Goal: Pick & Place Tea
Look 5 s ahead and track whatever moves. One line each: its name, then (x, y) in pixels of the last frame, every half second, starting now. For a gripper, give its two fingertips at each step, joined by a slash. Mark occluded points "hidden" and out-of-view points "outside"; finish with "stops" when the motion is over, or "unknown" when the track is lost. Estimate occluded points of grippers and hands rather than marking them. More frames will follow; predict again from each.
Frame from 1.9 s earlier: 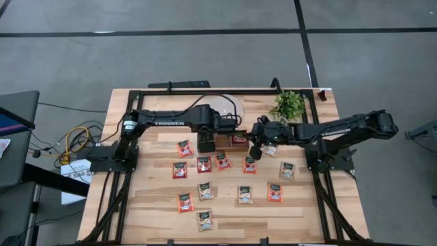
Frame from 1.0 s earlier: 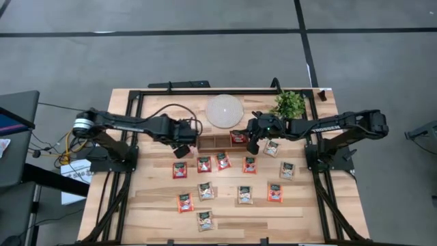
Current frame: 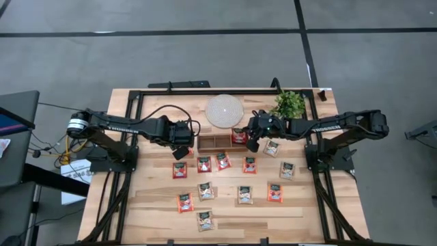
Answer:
red tea packet: (180, 170) (180, 170) (180, 170) (180, 170) (180, 170) (180, 170) (180, 169) (180, 168) (177, 169) (184, 160) (200, 151)
robot's left gripper: (175, 135)/(178, 140) (175, 135)/(178, 140) (189, 149)/(190, 154) (175, 166)/(176, 171) (179, 162)/(180, 168) (179, 159)/(179, 165) (177, 161)/(178, 166) (175, 166)/(176, 167) (171, 169)/(171, 169) (181, 156)/(181, 156) (204, 148)/(204, 148)
robot's right gripper: (242, 130)/(242, 129) (241, 131)/(242, 128) (247, 139)/(248, 135) (249, 151)/(250, 147) (251, 151)/(252, 147) (251, 149)/(252, 146) (249, 149)/(250, 146) (248, 150)/(249, 146) (248, 150)/(249, 146) (242, 148)/(243, 145) (234, 143)/(235, 140)

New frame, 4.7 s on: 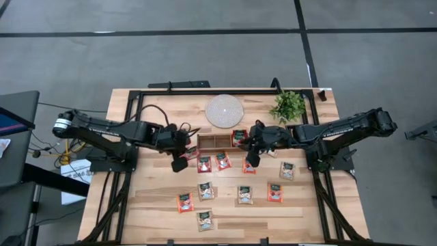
red tea packet: (191, 153) (207, 150) (222, 146) (228, 146) (230, 146) (232, 145) (233, 143) (234, 140) (238, 139) stops
robot's left gripper: (189, 150)/(189, 150) (212, 148)/(212, 148) (221, 145)/(221, 145) (226, 145)/(226, 145) (228, 144)/(228, 144) (228, 144)/(228, 144) (227, 138)/(227, 138) (221, 133)/(221, 133) (192, 133)/(192, 133) (178, 137)/(178, 137) (168, 138)/(168, 138)
robot's right gripper: (238, 146)/(239, 143) (234, 142)/(235, 139) (233, 145)/(235, 137) (232, 145)/(235, 137) (232, 145)/(233, 141) (233, 143)/(233, 143) (233, 140)/(233, 140) (234, 137)/(234, 137) (240, 136)/(240, 136) (244, 132)/(244, 132) (241, 135)/(241, 135)

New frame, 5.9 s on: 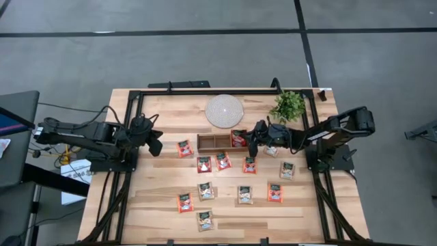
red tea packet: (204, 165) (204, 165) (204, 165) (204, 165) (204, 165) (204, 165) (204, 165) (204, 165) (204, 165) (200, 170) (197, 175)
robot's left gripper: (163, 133)/(163, 133) (163, 133)/(163, 133) (162, 133)/(162, 133) (163, 135)/(163, 135) (167, 142)/(167, 142) (188, 155)/(188, 155) (200, 160)/(200, 160) (204, 162)/(204, 162) (205, 165)/(205, 165) (203, 170)/(203, 170) (200, 171)/(200, 171)
robot's right gripper: (239, 135)/(239, 135) (239, 135)/(239, 135) (238, 136)/(240, 134) (236, 133)/(237, 130) (242, 135)/(243, 132) (253, 148)/(254, 145) (260, 150)/(260, 146) (266, 149)/(266, 146) stops

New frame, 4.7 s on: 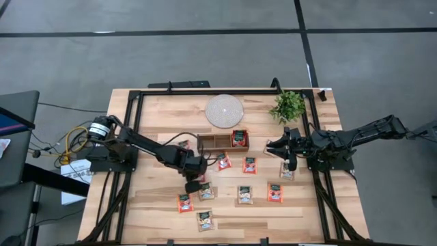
red tea packet: (198, 174) (197, 176) (197, 176) (197, 176) (197, 176) (197, 176) (197, 176) (197, 176) (197, 175) (199, 172) (207, 164)
robot's left gripper: (199, 176)/(199, 176) (198, 172)/(198, 172) (198, 171)/(198, 171) (198, 170)/(198, 170) (199, 167)/(199, 167) (200, 166)/(200, 168) (200, 165)/(201, 168) (199, 163)/(201, 171) (198, 164)/(199, 172) (196, 167)/(197, 174) (197, 168)/(197, 168)

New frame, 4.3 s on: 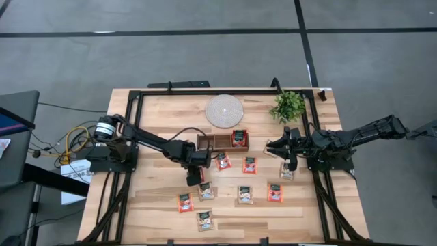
red tea packet: (197, 175) (204, 167) (211, 159) (218, 151) (226, 143) (228, 141) (228, 141) (229, 141) (229, 140) (232, 138) (238, 136)
robot's left gripper: (196, 165)/(198, 172) (196, 169)/(197, 170) (197, 164)/(197, 164) (219, 143)/(219, 143) (225, 134)/(225, 134) (225, 133)/(225, 133) (226, 132)/(226, 132) (227, 133)/(227, 133) (227, 132)/(227, 133) (214, 124)/(215, 130) (188, 128)/(191, 134)
robot's right gripper: (267, 150)/(266, 146) (267, 150)/(266, 146) (267, 150)/(266, 146) (259, 150)/(258, 146) (240, 141)/(242, 134) (228, 136)/(229, 129) (227, 137)/(228, 131) (227, 136)/(228, 136) (228, 136)/(228, 136) (234, 134)/(234, 134) (239, 133)/(239, 133)

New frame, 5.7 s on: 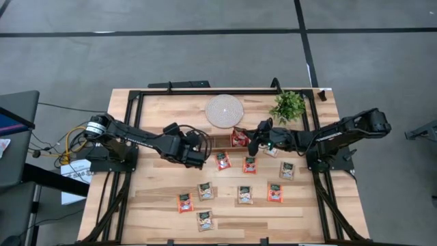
robot's left gripper: (184, 137)/(187, 143) (184, 139)/(187, 145) (184, 138)/(187, 144) (185, 138)/(188, 144) (185, 138)/(188, 144) (184, 138)/(187, 144) (177, 143)/(180, 149) stops
robot's right gripper: (243, 132)/(243, 132) (239, 135)/(239, 135) (240, 135)/(240, 135) (239, 135)/(240, 135) (239, 134)/(241, 132) (250, 135)/(252, 131) (276, 165)/(277, 162) (290, 167)/(291, 164) (288, 167)/(289, 164) stops

